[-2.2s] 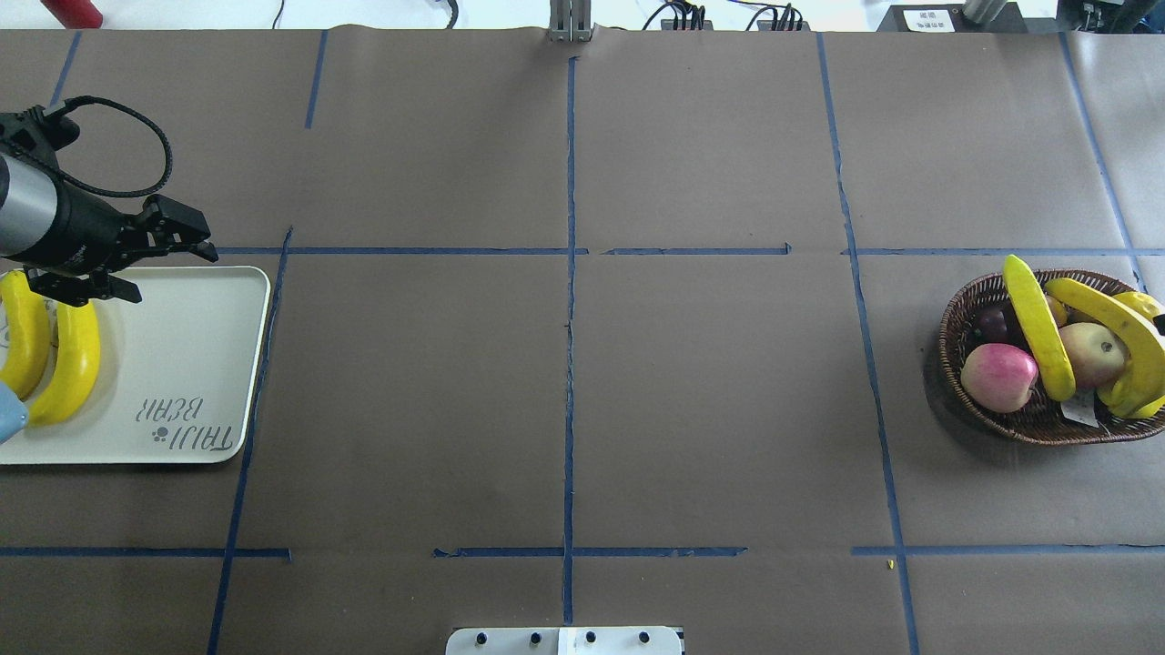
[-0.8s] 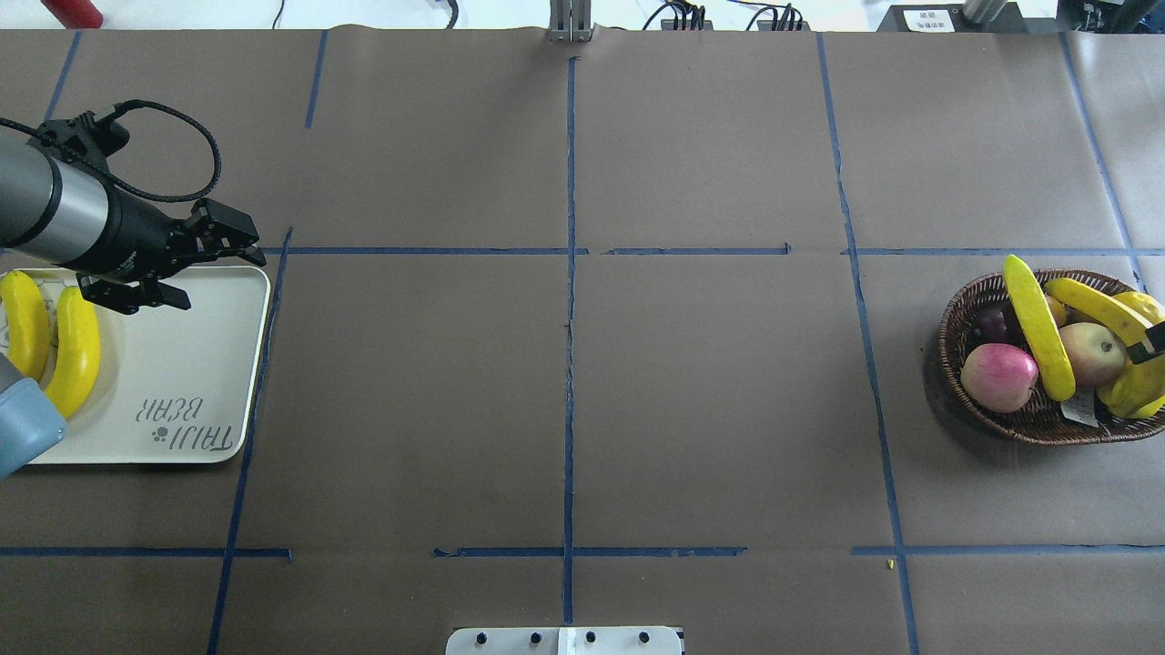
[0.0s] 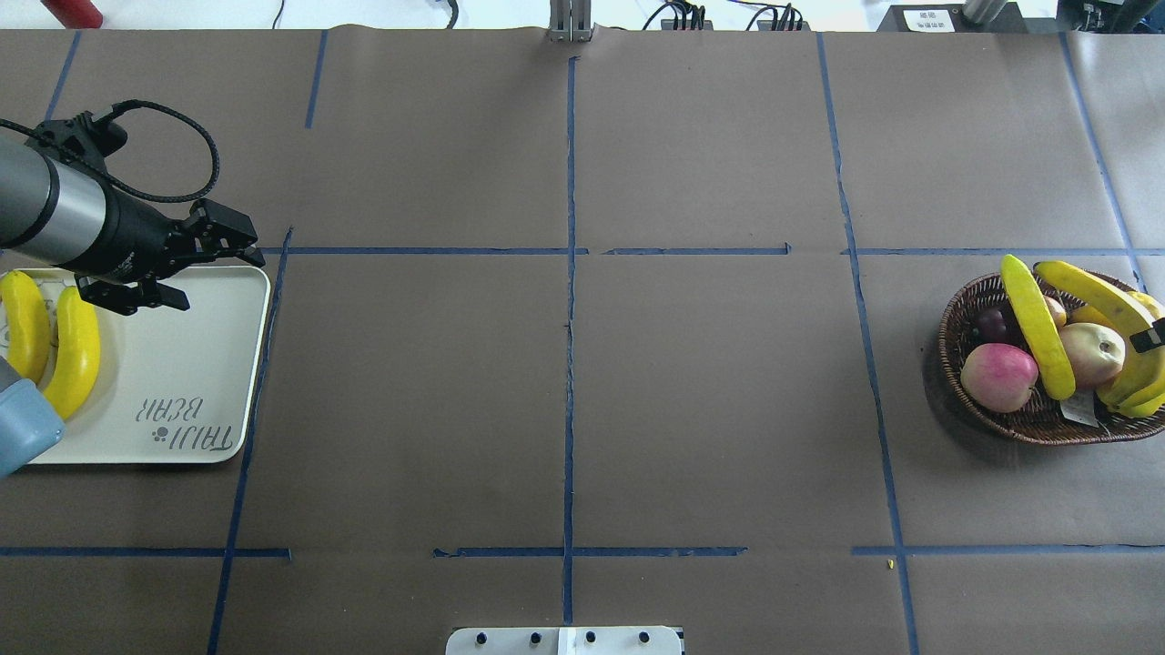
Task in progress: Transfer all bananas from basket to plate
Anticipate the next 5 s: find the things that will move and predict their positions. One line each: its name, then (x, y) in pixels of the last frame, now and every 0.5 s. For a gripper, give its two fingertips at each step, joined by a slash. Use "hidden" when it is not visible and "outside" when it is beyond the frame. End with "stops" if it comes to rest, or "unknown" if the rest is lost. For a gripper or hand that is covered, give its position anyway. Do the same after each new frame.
curved yellow banana: (1116, 327) (1144, 207) (1090, 162) (901, 155) (758, 225) (618, 301) (604, 315) (599, 318) (598, 324) (596, 327) (550, 290)
robot's left gripper: (189, 299)/(258, 260) (191, 301)/(260, 262) (200, 299)/(269, 260) (273, 263)/(340, 220) (362, 232)/(419, 171) (464, 240)/(523, 179) (527, 260)/(588, 202) (553, 283)/(614, 229) (584, 290)/(612, 266) (586, 287)/(607, 269) (546, 250)/(566, 231)
robot's right gripper: (1136, 345)/(1158, 340) outside (1139, 188)/(1163, 190) (908, 174)/(934, 180) (699, 271)/(729, 273) (615, 334)/(647, 333) (604, 348)/(635, 347) (599, 349)/(631, 348) (597, 350)/(629, 349) (584, 353)/(643, 350) (583, 351)/(659, 346)

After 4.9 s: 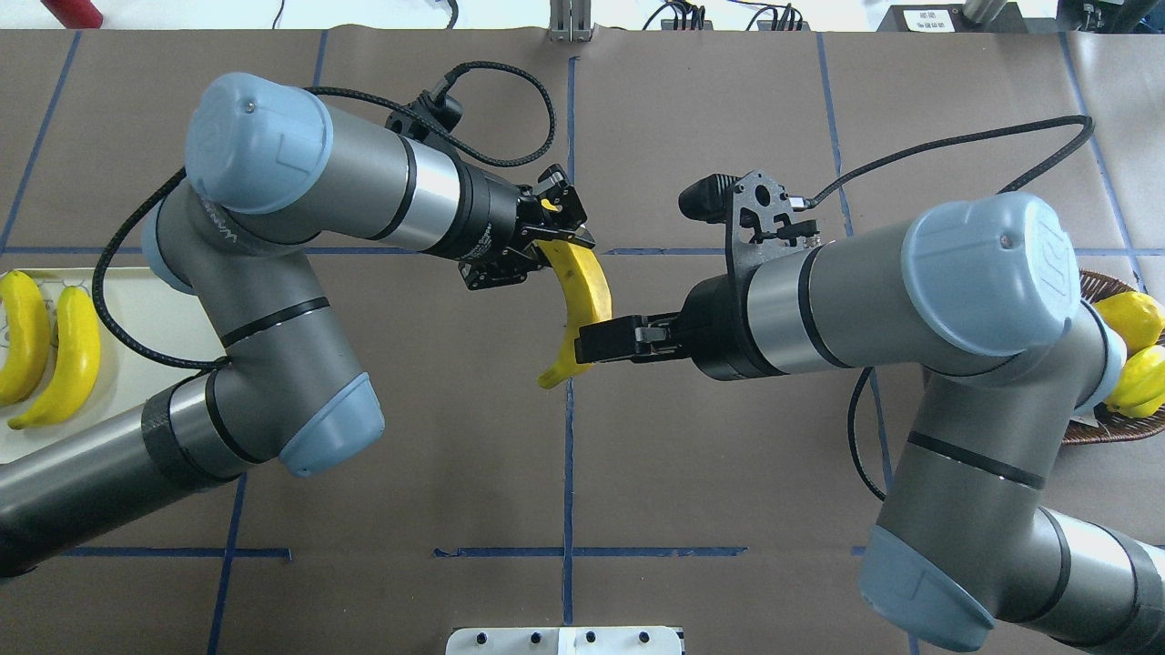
curved yellow banana: (579, 295) (444, 270) (264, 310) (146, 341) (118, 348) stops
robot's left gripper: (565, 262)/(586, 243) (392, 237)/(411, 220) (203, 291)/(224, 279) (134, 316)/(156, 307) (116, 312)/(139, 304) (100, 308)/(147, 293) (113, 304)/(181, 283) (134, 297)/(205, 272) (144, 294)/(214, 267) (149, 295)/(219, 267) (154, 292)/(224, 264)
robot's right gripper: (581, 352)/(658, 347) (598, 343)/(677, 340) (640, 319)/(721, 322) (649, 315)/(731, 319) (658, 315)/(739, 319) (662, 311)/(744, 316) (743, 280)/(822, 291) (903, 309)/(981, 306) (974, 319)/(1054, 313) (1002, 331)/(1086, 322) (1002, 325)/(1086, 324)

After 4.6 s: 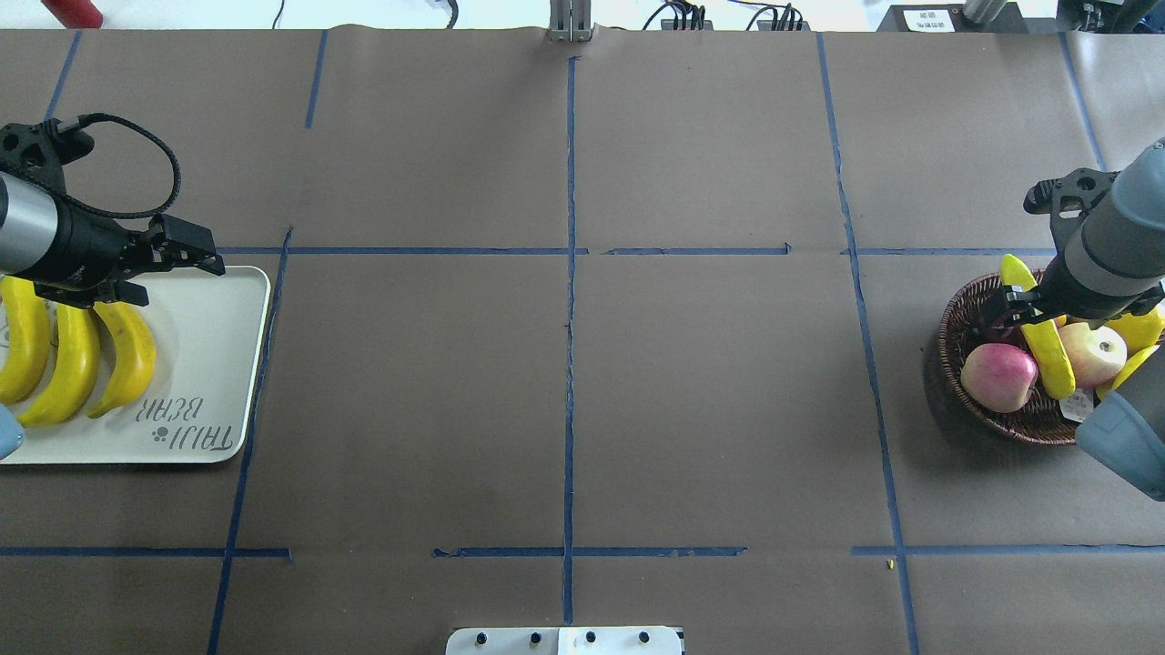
bright yellow banana: (1038, 327) (1038, 327) (1038, 327) (1043, 325) (1059, 316) (1135, 265) (1046, 229) (951, 193) (803, 219) (649, 314) (592, 366)
robot's left gripper: (149, 295)/(220, 267) (154, 292)/(225, 264) (161, 289)/(230, 260) (162, 288)/(232, 259) (166, 287)/(236, 258) (169, 287)/(239, 258) (177, 285)/(246, 255) (249, 264)/(314, 222) (340, 253)/(398, 193) (382, 244)/(441, 183) (458, 290)/(523, 241)
robot's right gripper: (1002, 329)/(1086, 322) (1004, 326)/(1088, 325) (1008, 330)/(1089, 328) (1016, 328)/(1073, 327) (1038, 322)/(1073, 320) (1124, 281)/(1162, 272) (1048, 236)/(1079, 230) (937, 195)/(964, 198) (794, 215)/(818, 224) (645, 316)/(669, 324) (586, 374)/(611, 379)

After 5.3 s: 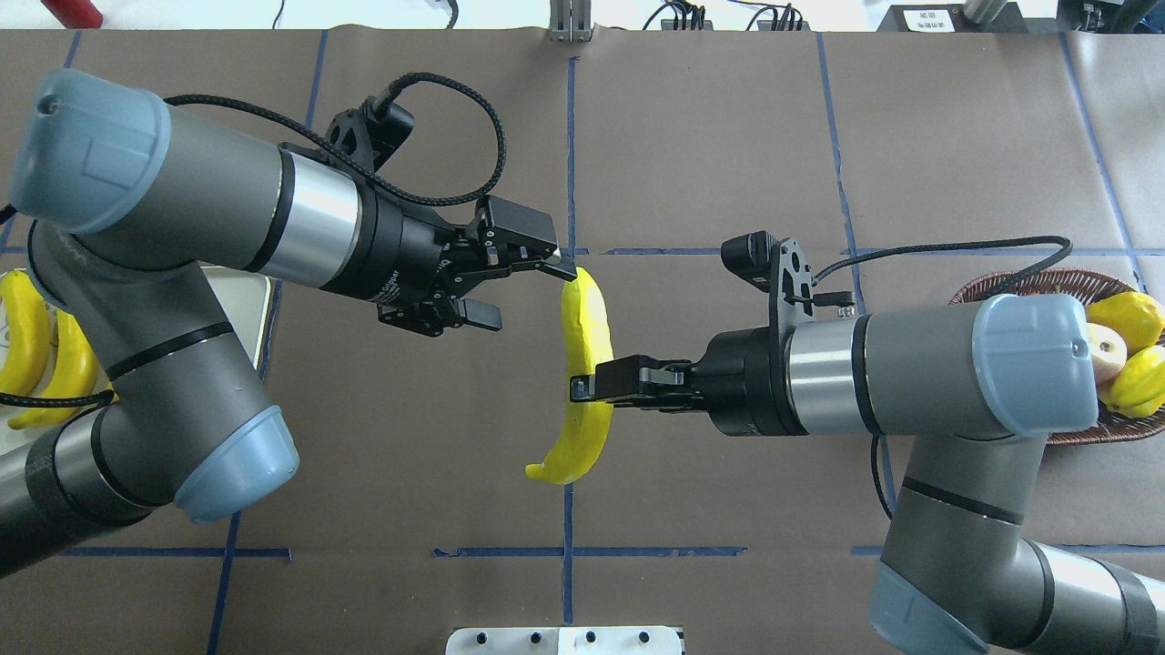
bright yellow banana: (581, 380) (577, 384) (577, 384) (582, 392) (581, 383) (553, 324) (409, 272) (259, 297) (177, 331) (183, 339) (186, 340)
robot's left gripper: (501, 316)/(569, 270) (551, 346)/(621, 305) (563, 355)/(626, 317) (587, 348)/(616, 328) (581, 330)/(605, 312) (536, 264)/(558, 245) (407, 236)/(428, 220) (254, 260)/(277, 249) (177, 300)/(201, 290) (168, 303)/(199, 290) (145, 297)/(213, 270)
robot's right gripper: (574, 389)/(599, 394) (570, 392)/(595, 397) (569, 392)/(595, 397) (563, 383)/(591, 390) (556, 369)/(616, 388) (582, 377)/(642, 396) (648, 361)/(704, 379) (784, 277)/(843, 288) (923, 195)/(983, 204) (1008, 156)/(1070, 159) (1145, 168)/outside

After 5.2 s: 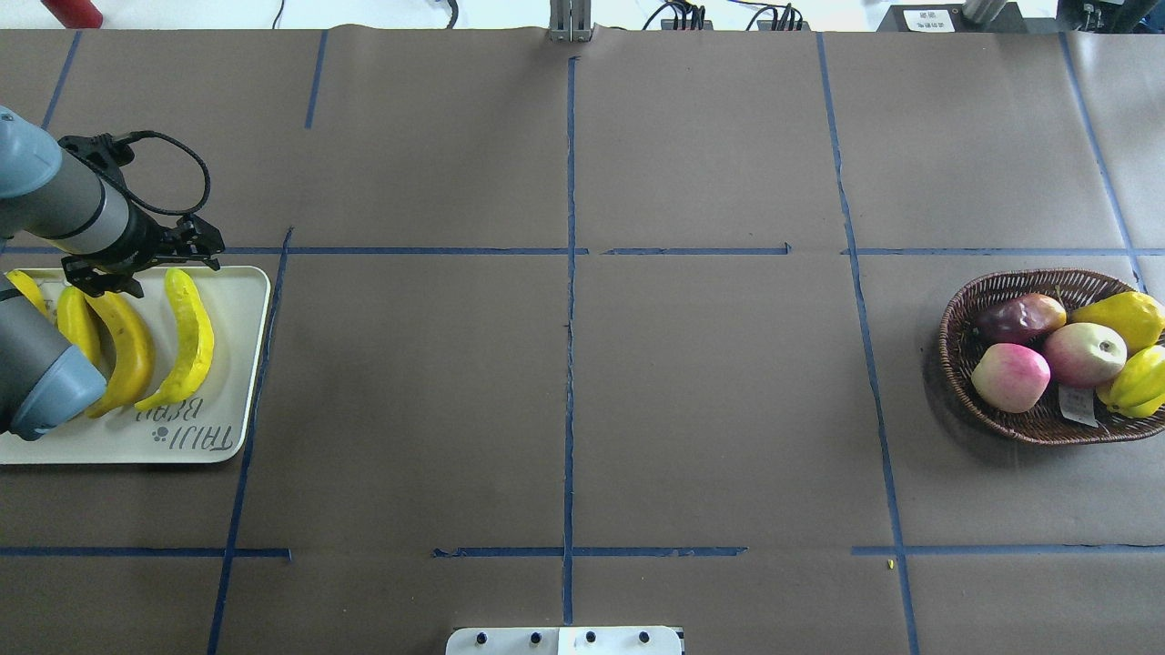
robot's left gripper: (143, 291)/(213, 265) (61, 254)/(139, 244) outside outside outside stops

